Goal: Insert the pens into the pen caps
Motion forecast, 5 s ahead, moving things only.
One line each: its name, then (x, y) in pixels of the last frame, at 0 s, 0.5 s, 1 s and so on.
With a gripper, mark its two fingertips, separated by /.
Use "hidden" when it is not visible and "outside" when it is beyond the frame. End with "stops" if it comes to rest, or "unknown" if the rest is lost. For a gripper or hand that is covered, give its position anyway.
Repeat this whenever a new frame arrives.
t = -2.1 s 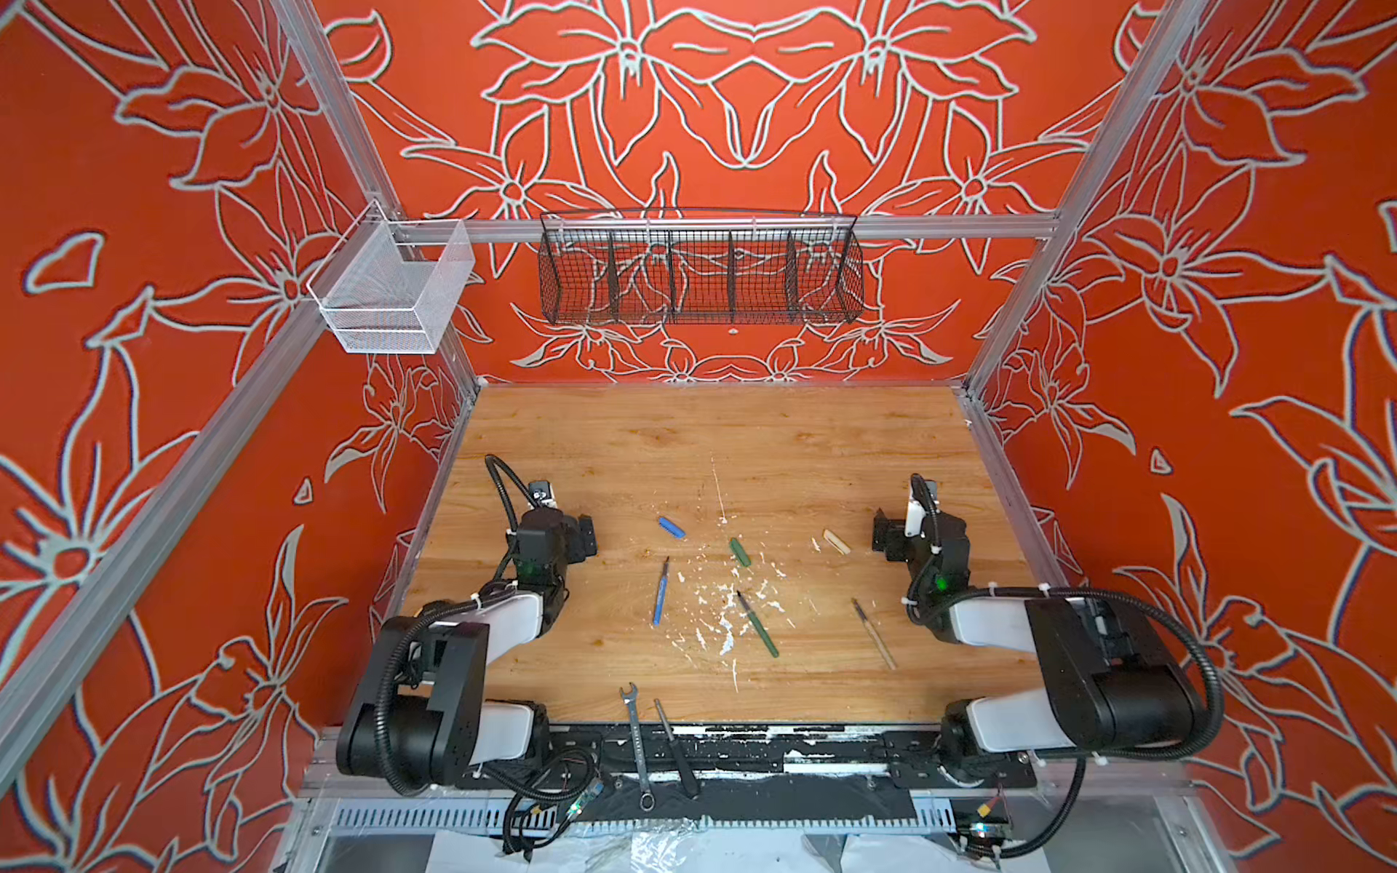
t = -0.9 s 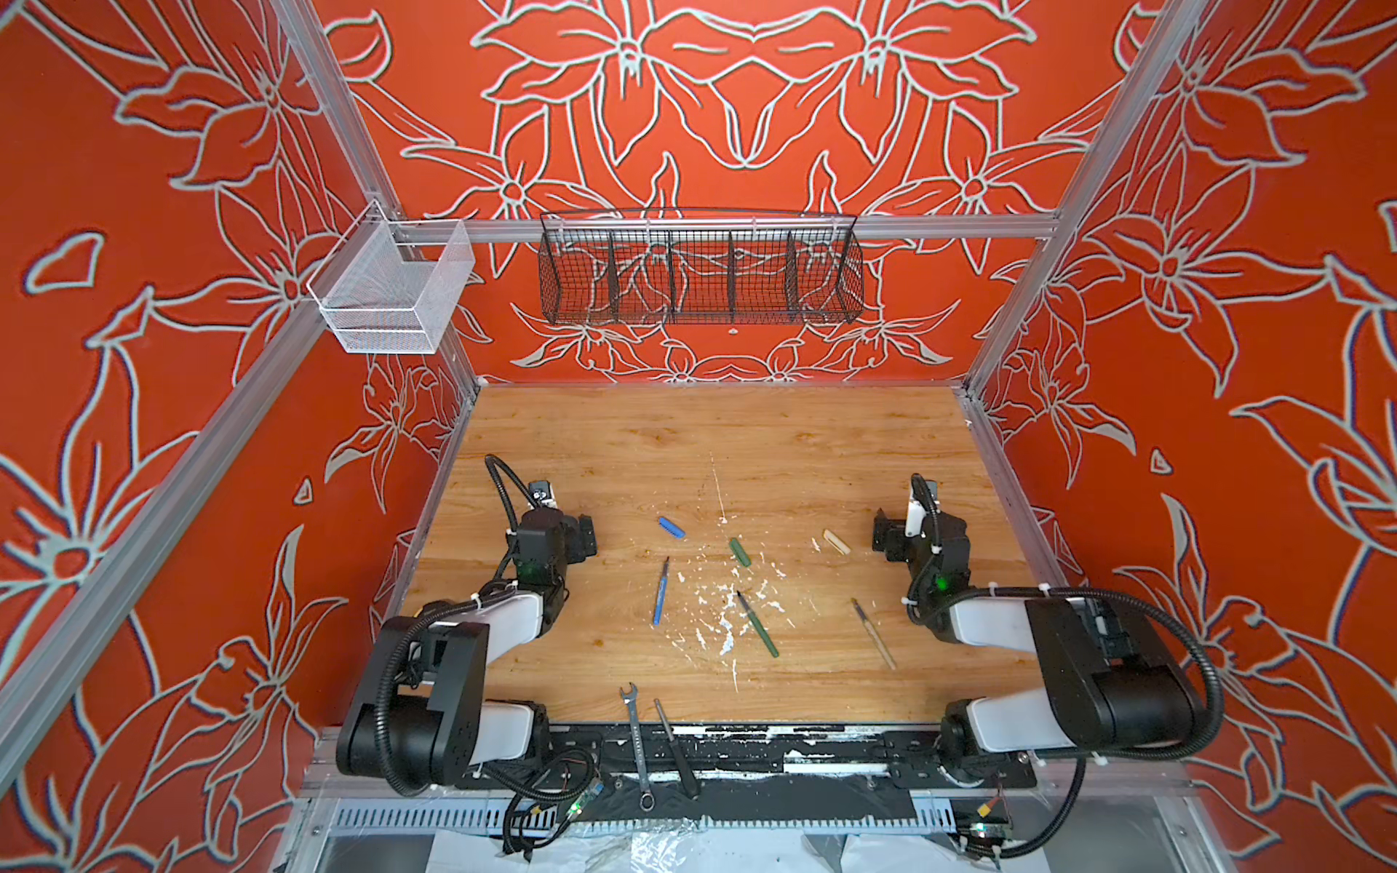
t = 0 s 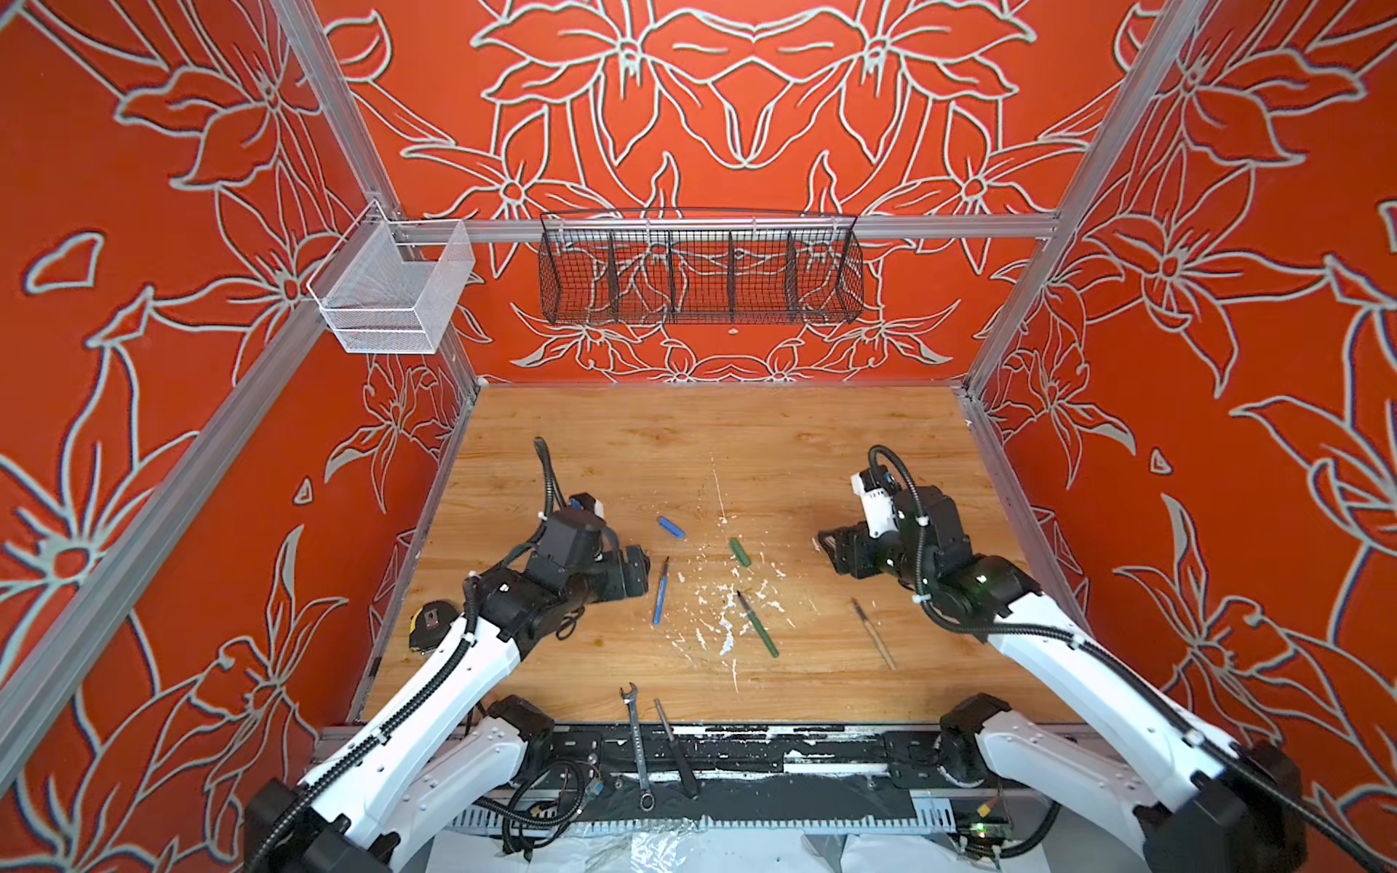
blue pen: (659, 591) hidden hidden hidden hidden hidden hidden hidden (635, 526) (614, 534) (607, 537)
left gripper: (633, 589)/(646, 581) (649, 618)/(668, 617) (652, 624)/(672, 624) (651, 623)/(671, 624) (650, 622)/(670, 624) (650, 620)/(664, 622) (653, 622)/(661, 622) (655, 616)/(663, 616) (638, 567)/(633, 562) (619, 573)/(612, 569) (611, 576)/(605, 572)
right gripper: (825, 550)/(819, 537) (849, 594)/(835, 570) (848, 602)/(833, 578) (842, 602)/(827, 580) (836, 602)/(821, 583) (834, 602)/(819, 583) (832, 602)/(816, 581) (828, 602)/(812, 583) (756, 553)/(743, 538) (686, 542)/(673, 528) (663, 540)/(647, 529)

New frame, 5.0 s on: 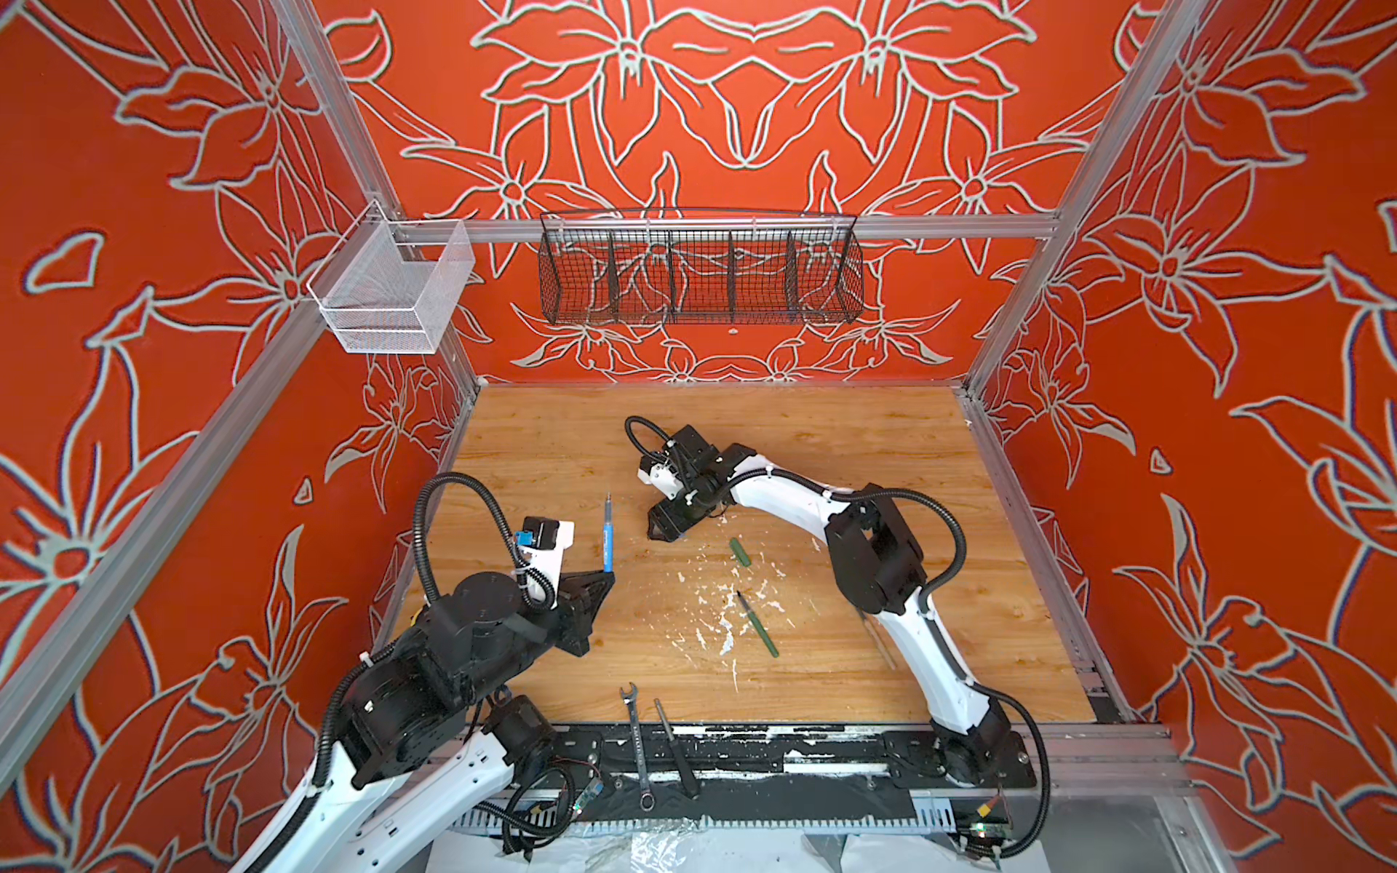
right gripper: (664, 539)/(648, 528) (653, 553)/(638, 547) (675, 573)/(660, 567) (692, 556)/(678, 542) (681, 569)/(673, 558) (683, 565)/(694, 552) stops

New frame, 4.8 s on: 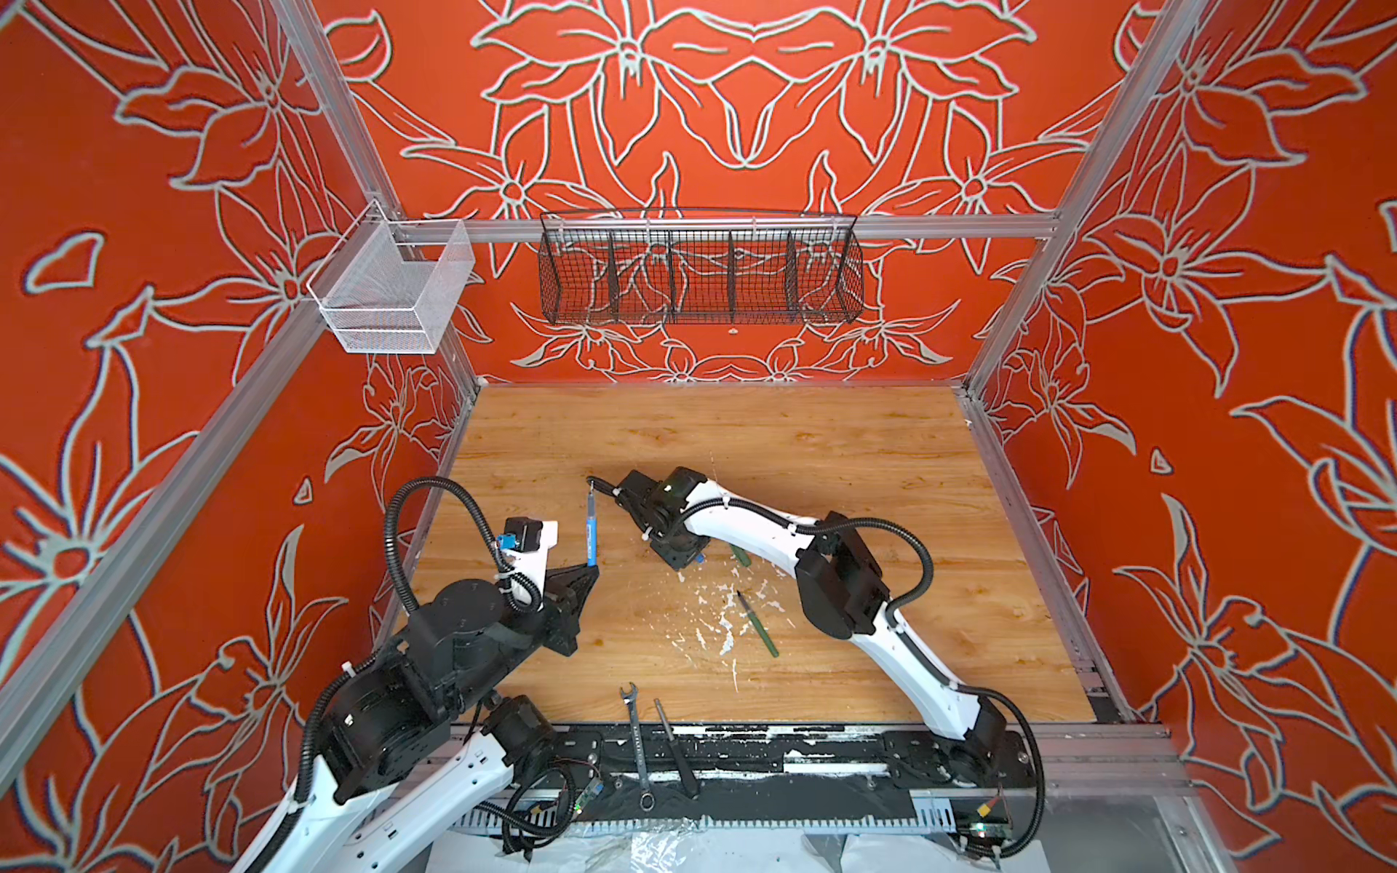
blue pen: (591, 528) (591, 528) (593, 528) (600, 530) (634, 535) (678, 549) (697, 556) stops
blue pen cap: (690, 557) (690, 557) (690, 557) hidden (744, 524) (758, 506) (784, 496) (776, 489) (741, 507) (732, 493) (717, 496)
left gripper: (598, 570)/(589, 565) (598, 570)/(589, 565) (600, 570)/(591, 565) (605, 571)/(596, 567) (635, 575)/(629, 569) (674, 586)/(668, 579) (689, 587)/(682, 581) stops
right gripper: (685, 563)/(694, 554) (685, 563)/(694, 554) (685, 563)/(694, 554) (690, 563)/(697, 556) (727, 540)/(728, 532) (758, 510)/(758, 502) (782, 498)/(784, 490) (775, 491)/(778, 483) (741, 509)/(745, 500) (732, 497)/(736, 488) (717, 500)/(722, 491)

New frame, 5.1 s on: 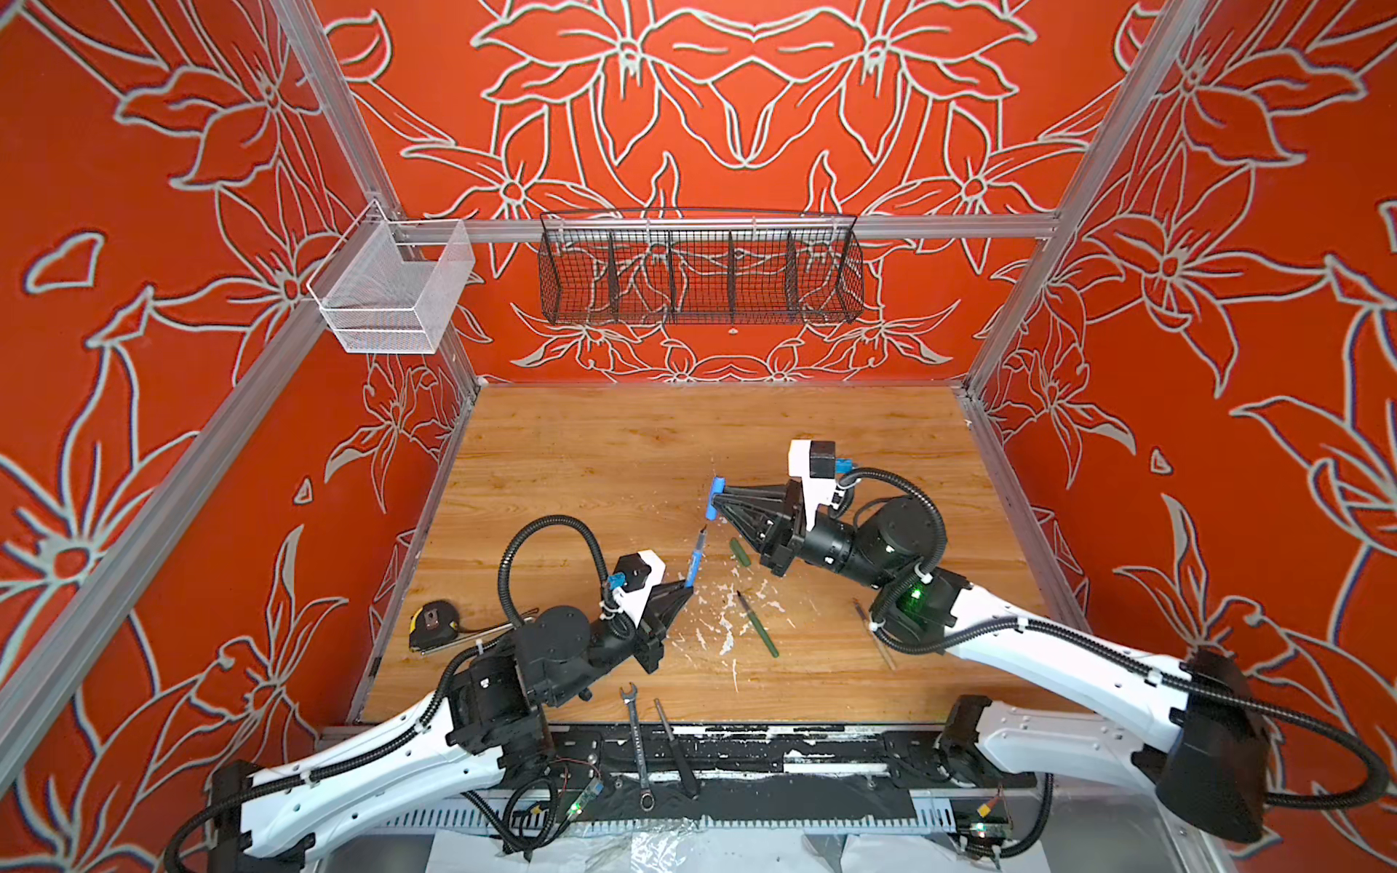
blue pen: (694, 559) (694, 559) (692, 559) (692, 559) (690, 557) (688, 554) (688, 552) (688, 552) (692, 545) (705, 533) (706, 531)
right gripper: (714, 502)/(718, 493) (710, 506)/(714, 497) (709, 505)/(714, 496) (709, 504)/(714, 495) (706, 507)/(711, 498) (703, 511)/(707, 502) (698, 511)/(703, 502) (694, 519)/(698, 511) (700, 528)/(707, 511) (711, 543)/(722, 513) (748, 566)/(766, 529)

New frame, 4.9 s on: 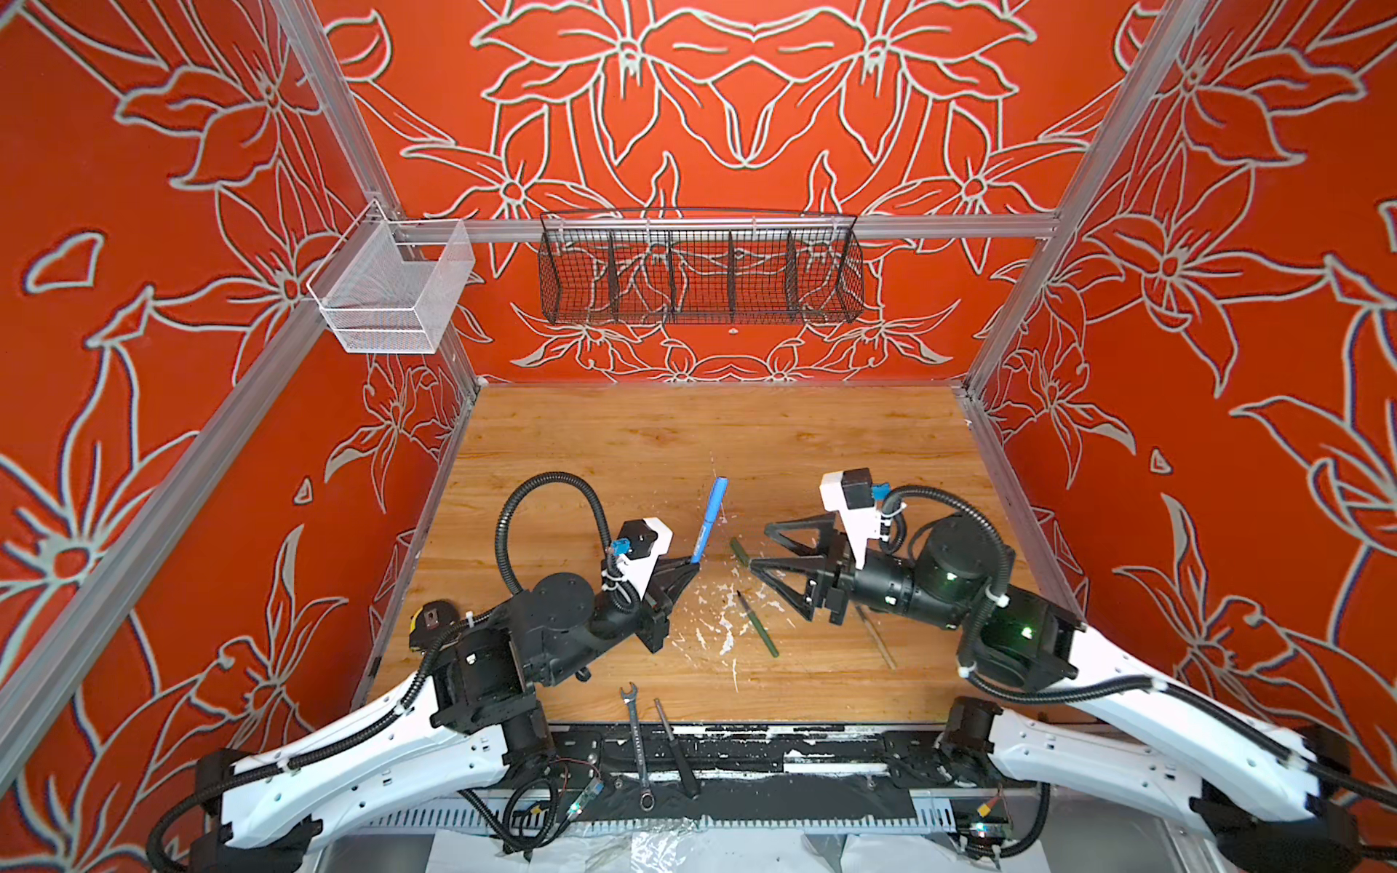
blue pen: (707, 528) (701, 548) (703, 547) (704, 546) (719, 539) (741, 532) (747, 531) (741, 525) stops
blue pen cap: (716, 498) (709, 513) (711, 513) (713, 513) (731, 499) (756, 486) (760, 491) (754, 487) stops
left gripper: (698, 565)/(692, 559) (694, 585)/(690, 578) (697, 584)/(692, 577) (700, 583)/(694, 576) (710, 576)/(686, 556) (726, 567)/(686, 534) (738, 569)/(709, 541) (741, 571)/(721, 547) (740, 566)/(725, 550) (736, 560)/(728, 550) (730, 559)/(723, 552)
right gripper: (749, 565)/(766, 528) (747, 574)/(764, 537) (720, 556)/(733, 529) (694, 538)/(702, 522) (702, 519)/(709, 508) (727, 504)/(733, 496) (730, 507)/(737, 498) (725, 505)/(732, 496) (723, 504)/(729, 495) (726, 506)/(733, 495) (747, 518)/(761, 503)

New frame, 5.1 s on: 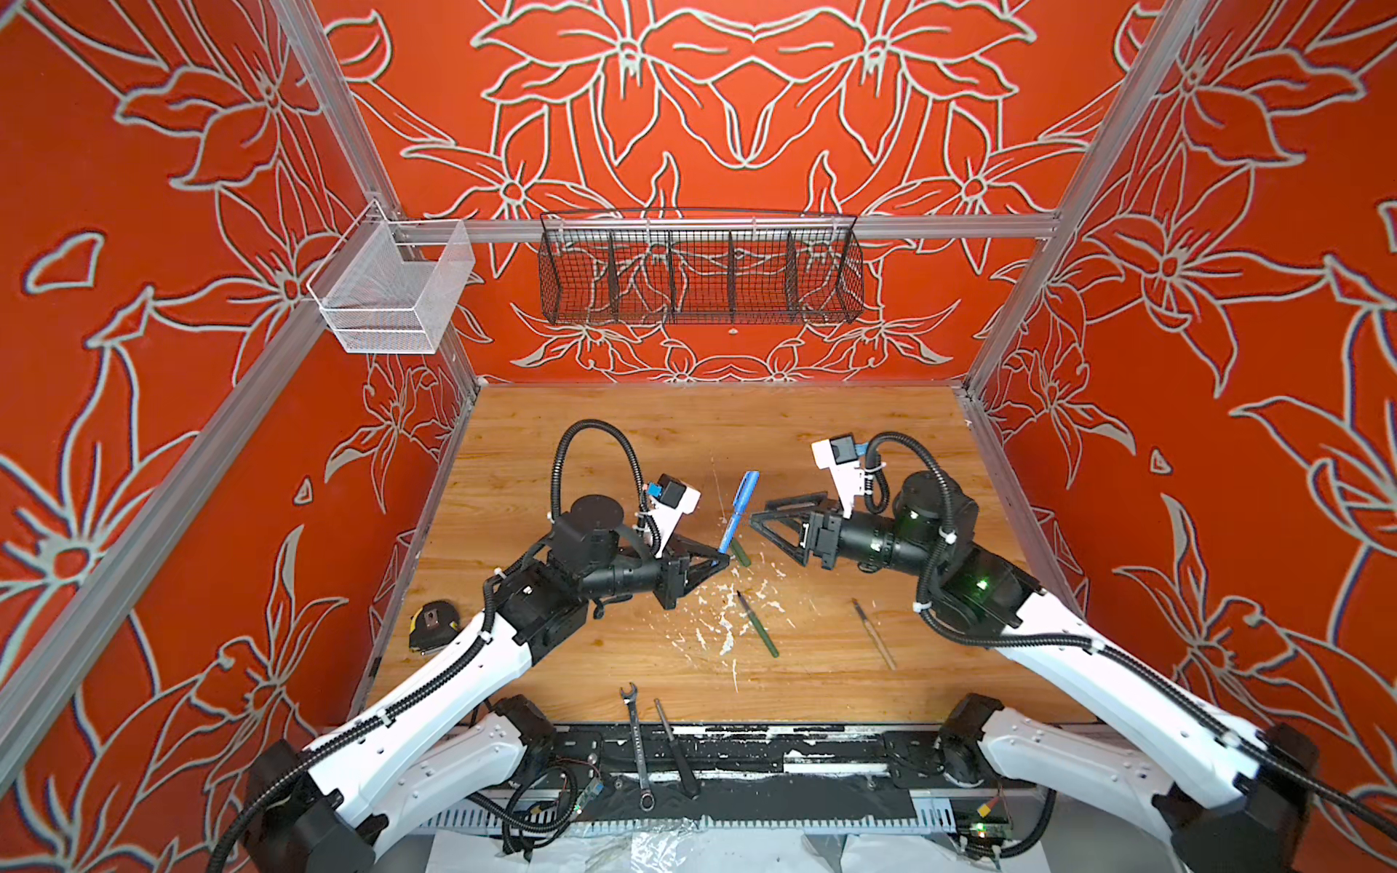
blue pen: (736, 519) (731, 538) (731, 539) (732, 539) (735, 532) (737, 514) (737, 501) (743, 497) (751, 496) (756, 487) (731, 445)
blue pen cap: (747, 489) (742, 509) (744, 511) (745, 511) (746, 505) (745, 490) (748, 477) (754, 473) (763, 472) (770, 462) (742, 417)
left gripper: (729, 559)/(723, 552) (723, 577)/(718, 571) (725, 580)/(718, 574) (727, 578)/(721, 572) (727, 571)/(722, 565) (731, 554)/(725, 547) (733, 538)/(726, 531) (739, 532)/(733, 525) (746, 529)/(740, 522) (746, 521)/(741, 512) (727, 482)/(720, 474)
right gripper: (751, 519)/(766, 504) (757, 503)/(774, 490) (741, 496)/(757, 483) (737, 493)/(747, 482) (734, 491)/(743, 482) (735, 475)/(745, 468) (739, 461)/(747, 455) (744, 456)/(753, 449) (757, 455)/(763, 448) (766, 473)/(773, 466) (749, 530)/(757, 524)

